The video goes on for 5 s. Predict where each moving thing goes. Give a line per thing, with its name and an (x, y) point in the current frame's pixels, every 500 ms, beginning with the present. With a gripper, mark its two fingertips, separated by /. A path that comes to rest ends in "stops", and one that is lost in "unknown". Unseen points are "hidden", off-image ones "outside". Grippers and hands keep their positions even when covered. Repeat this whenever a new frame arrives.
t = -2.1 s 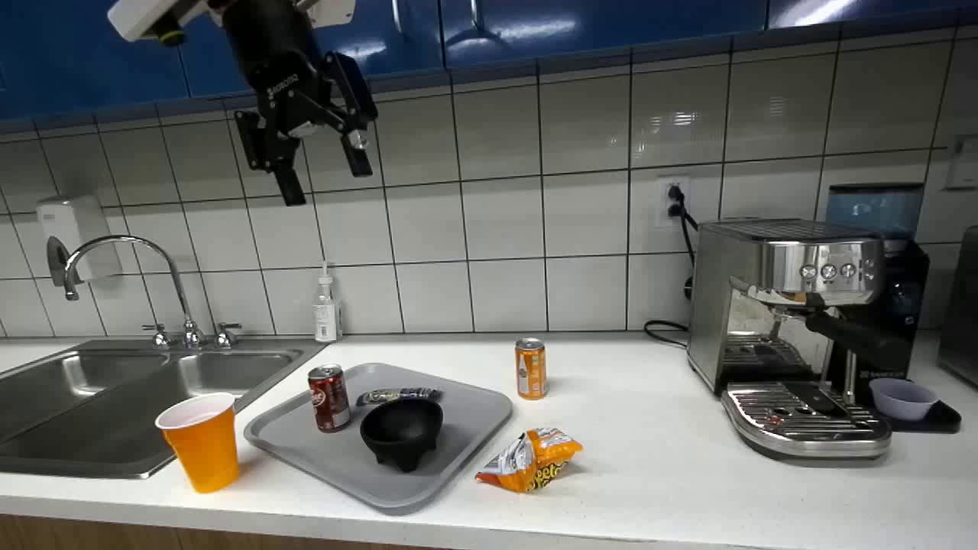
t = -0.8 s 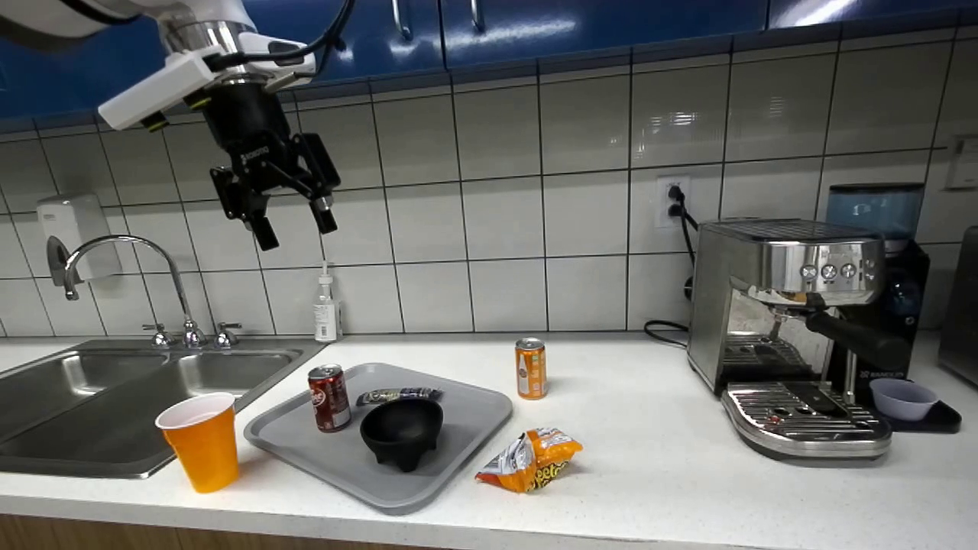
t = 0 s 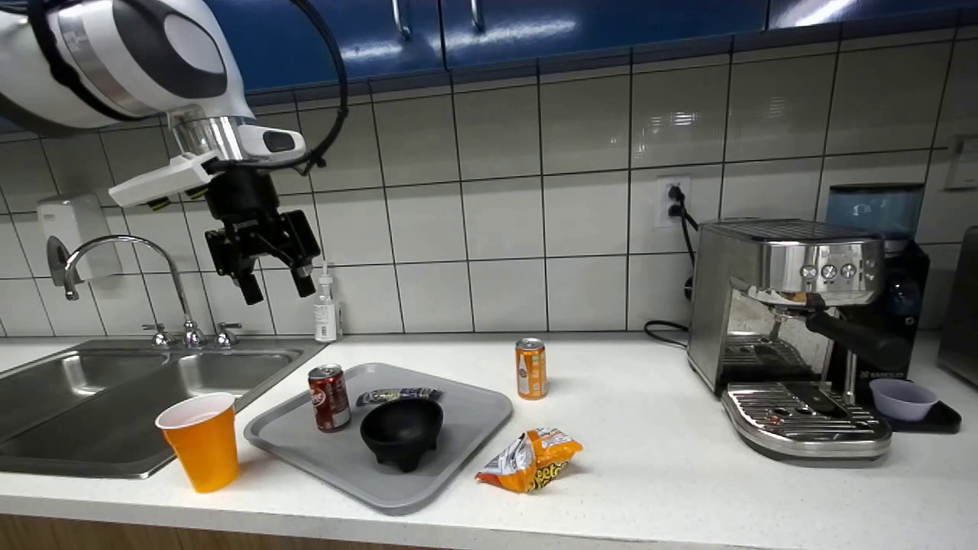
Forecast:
dark red soda can: (329, 399) (329, 399) (329, 399) (329, 399) (329, 399) (329, 399) (329, 399) (327, 398) (326, 398) (323, 396) (306, 381)
gripper: (309, 293)/(258, 302) (314, 328)/(265, 334) (313, 359)/(264, 363) (312, 372)/(264, 375) (319, 378)/(273, 380) (325, 384)/(281, 383) (333, 387)/(291, 385) (343, 385)/(301, 384) (344, 387)/(310, 386) (337, 388)/(310, 387) (323, 373)/(295, 373)

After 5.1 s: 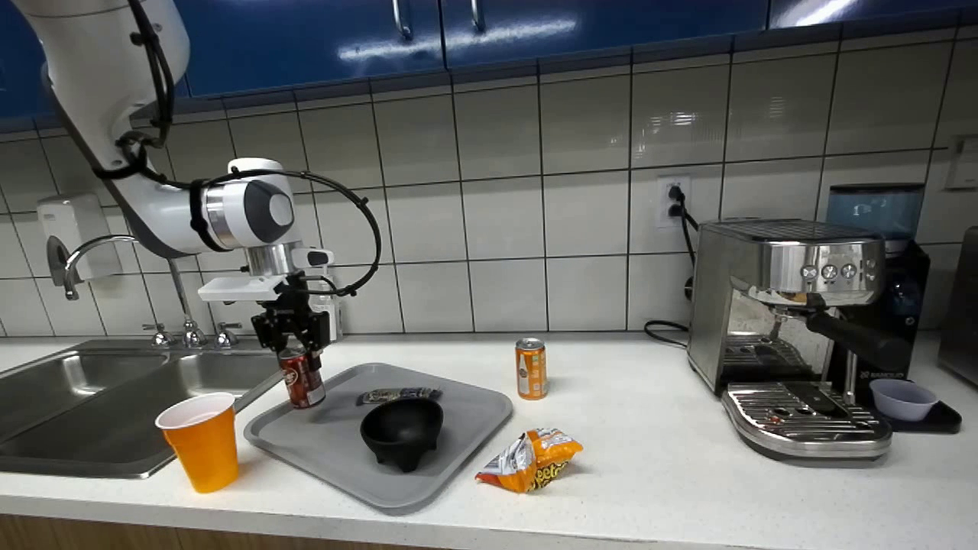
dark red soda can: (301, 377) (274, 375) (251, 377) (238, 386) (236, 393) stops
gripper: (317, 369)/(289, 369) (290, 365)/(261, 366) (266, 366)/(236, 368) (254, 377)/(224, 379) (253, 386)/(222, 388) (262, 369)/(218, 372) (281, 351)/(238, 354) (306, 343)/(266, 345) (327, 349)/(290, 350) (336, 355)/(303, 354) (333, 354)/(300, 352)

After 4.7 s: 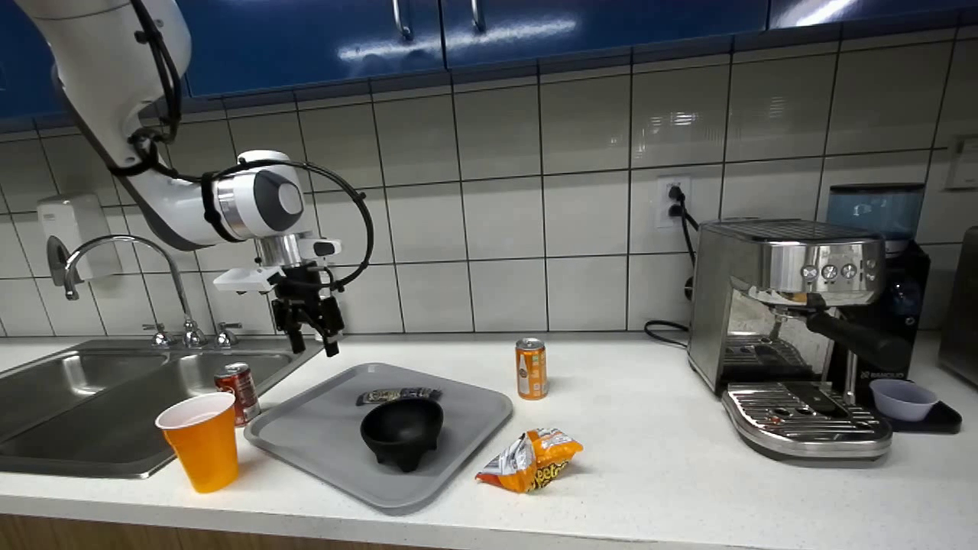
wrapped snack bar: (399, 397) (399, 397) (399, 397) (399, 397) (399, 397) (399, 397) (399, 397) (399, 397) (397, 395) (390, 390) (378, 380)
gripper: (334, 354)/(301, 353) (333, 355)/(300, 353) (330, 362)/(303, 355) (353, 373)/(332, 363) (376, 379)/(359, 368) (392, 387)/(376, 375) (397, 395)/(383, 383) (400, 400)/(388, 387) (400, 399)/(395, 394) (396, 395)/(393, 391) (381, 384)/(378, 380)

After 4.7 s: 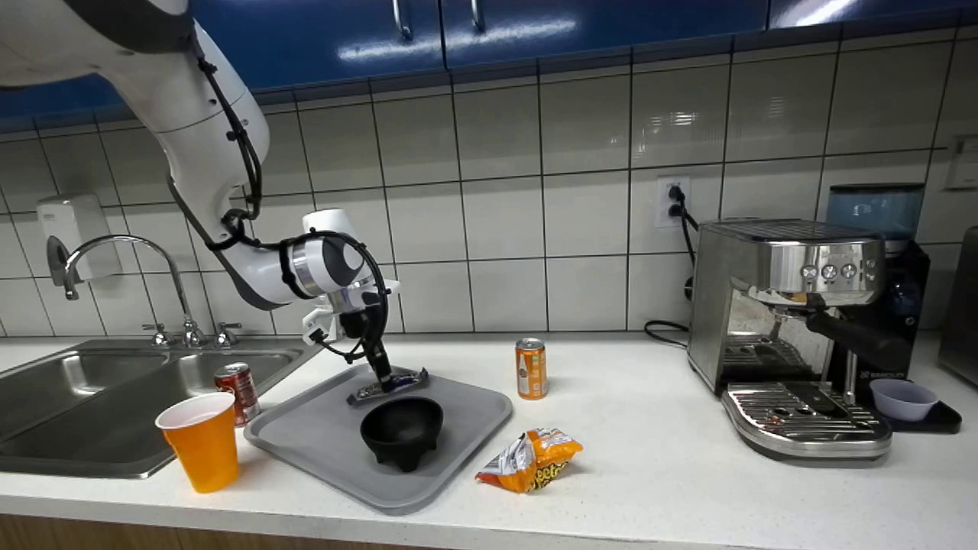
wrapped snack bar: (387, 387) (371, 374) (357, 366) (345, 361) (335, 363) (325, 366) (323, 371) stops
gripper: (390, 390)/(387, 386) (373, 378)/(370, 375) (360, 366)/(356, 363) (349, 365)/(346, 361) (339, 366)/(334, 363) (330, 369)/(325, 366) (331, 370)/(320, 365) (336, 359)/(317, 350) (342, 350)/(322, 342) stops

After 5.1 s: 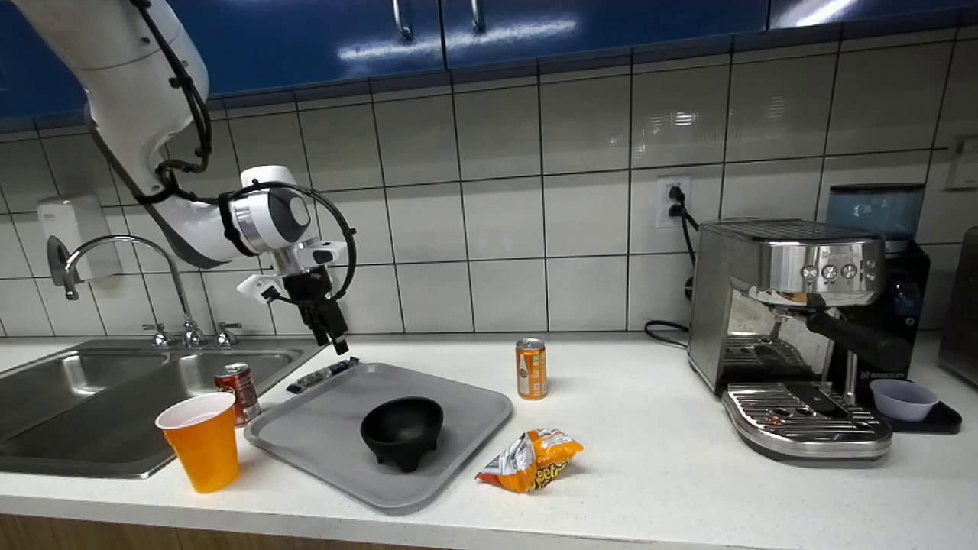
gripper: (344, 352)/(324, 345) (352, 353)/(330, 348) (371, 356)/(347, 349) (389, 363)/(364, 356) (398, 373)/(373, 364) (402, 390)/(377, 380) (403, 407)/(379, 396) (401, 413)/(379, 400) (406, 422)/(385, 408) (405, 432)/(396, 424) (406, 422)/(404, 420)

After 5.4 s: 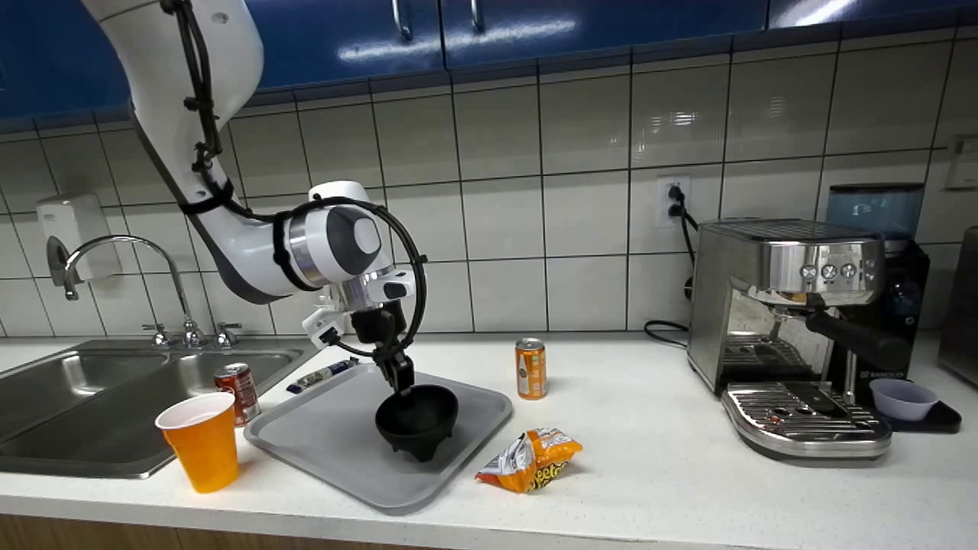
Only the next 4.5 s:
black footed bowl: (417, 422) (431, 401) (448, 380) (469, 372) (496, 367) (532, 362) (567, 362) (594, 371) (609, 379) (611, 388)
gripper: (409, 408)/(407, 407) (420, 386)/(417, 384) (438, 370)/(436, 369) (460, 361)/(458, 360) (484, 357)/(482, 356) (524, 351)/(522, 349) (562, 344)/(560, 343) (588, 356)/(586, 354) (599, 367)/(597, 365) (601, 375)/(598, 373)

